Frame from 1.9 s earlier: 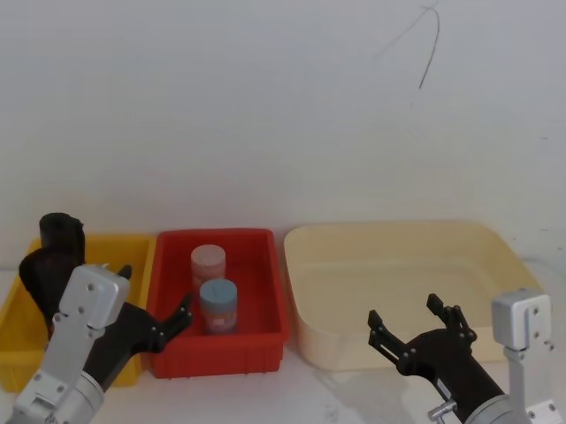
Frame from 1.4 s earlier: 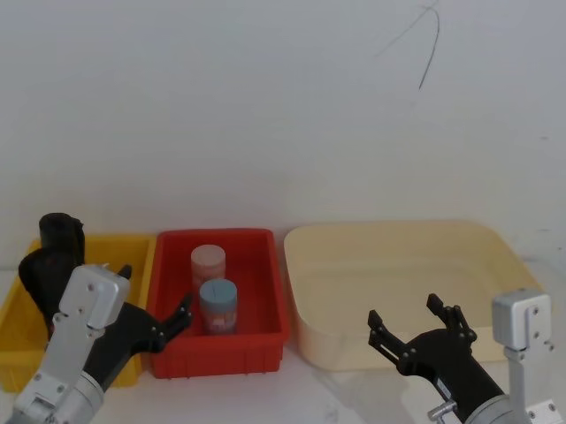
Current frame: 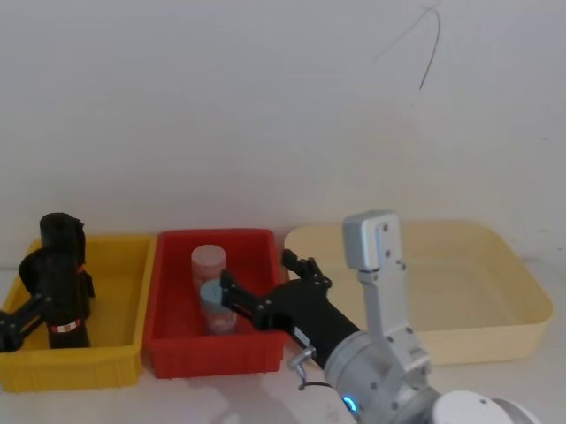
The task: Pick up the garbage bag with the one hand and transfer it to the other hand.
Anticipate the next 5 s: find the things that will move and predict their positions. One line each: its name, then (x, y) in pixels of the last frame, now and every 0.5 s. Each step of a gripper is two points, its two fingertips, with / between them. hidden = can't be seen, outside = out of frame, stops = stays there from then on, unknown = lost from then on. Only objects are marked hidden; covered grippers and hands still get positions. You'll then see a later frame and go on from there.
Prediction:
black garbage bag roll: (58, 299) (58, 299) (57, 299) (56, 299) (62, 299) (71, 299) (76, 298) (89, 275) (104, 247) (129, 218) (181, 195)
robot's left gripper: outside/(60, 281) outside/(22, 298) outside/(53, 290) (22, 268)/(82, 281) (58, 261)/(112, 275) (80, 261)/(111, 270) (85, 261)/(112, 268) (94, 256)/(120, 264) (120, 209)/(146, 221) (143, 174)/(167, 187) (191, 153)/(211, 164)
robot's right gripper: (227, 271)/(285, 251) (203, 267)/(263, 247) (205, 271)/(264, 252) (208, 271)/(266, 255) (221, 265)/(277, 251) (224, 266)/(280, 252) (225, 267)/(281, 253) (226, 267)/(282, 253) (226, 267)/(282, 253) (227, 262)/(283, 247) (237, 234)/(295, 219)

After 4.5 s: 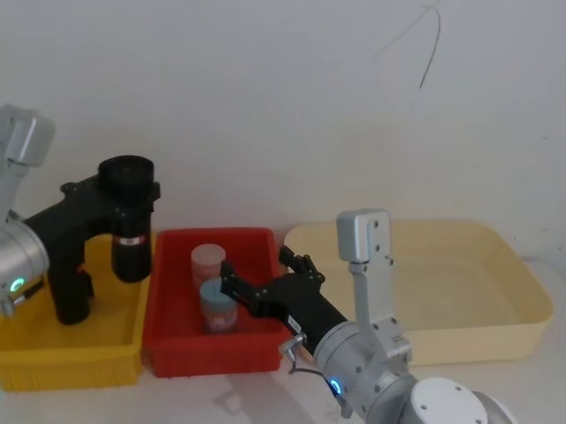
black garbage bag roll: (129, 218) (181, 195) (240, 176) (263, 169) (269, 167) (268, 166) (261, 168) (259, 168) (257, 167) (264, 166) (303, 163)
robot's left gripper: (143, 174)/(167, 187) (191, 153)/(211, 164) (250, 135)/(266, 143) (272, 128)/(287, 135) (278, 125)/(293, 132) (279, 125)/(294, 132) (279, 125)/(294, 131) (279, 124)/(294, 131) (279, 124)/(294, 131) (276, 123)/(299, 134) (272, 122)/(302, 135)
robot's right gripper: (227, 262)/(283, 247) (237, 234)/(295, 219) (249, 228)/(307, 212) (256, 212)/(313, 198) (252, 197)/(308, 183) (237, 183)/(292, 166) (237, 172)/(278, 159) (240, 168)/(271, 158) (239, 167)/(270, 157) (240, 166)/(271, 156) (289, 160)/(320, 150)

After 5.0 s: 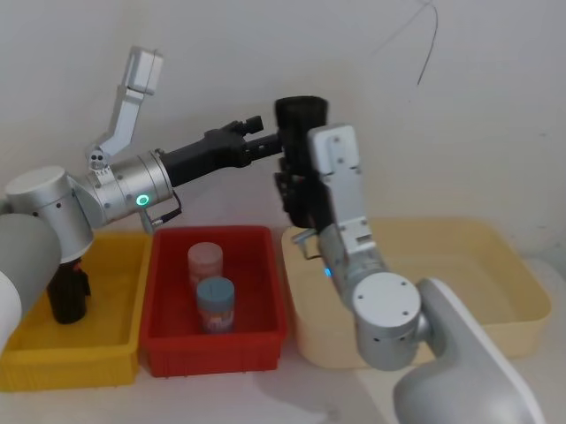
black garbage bag roll: (303, 163) (377, 201) (434, 290) (446, 307) (446, 307) (446, 307) (446, 307) hidden hidden hidden (446, 307)
robot's right gripper: (289, 160)/(320, 150) (363, 164)/(401, 156) (380, 170)/(438, 159) (382, 172)/(440, 161) (342, 182)/(397, 163) (285, 204)/(334, 176) (243, 251)/(284, 213) (233, 279)/(269, 239) (219, 287)/(255, 248) (209, 295)/(245, 256) (202, 299)/(237, 261)

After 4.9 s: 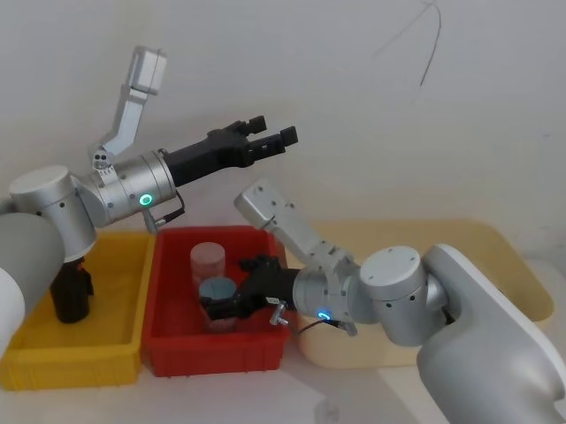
blue-lidded jar: (218, 306) (217, 306) (216, 305) (216, 304) (233, 288) (262, 261) (306, 234) (354, 217) (368, 255) (374, 276) (376, 278)
robot's right gripper: (203, 298)/(238, 261) (198, 304)/(232, 266) (198, 301)/(226, 271) (200, 299)/(224, 274) (208, 287)/(233, 262) (246, 251)/(273, 230) (295, 219)/(324, 204) (349, 199)/(379, 189) (370, 196)/(411, 184) (375, 195)/(422, 183) (377, 195)/(424, 183)

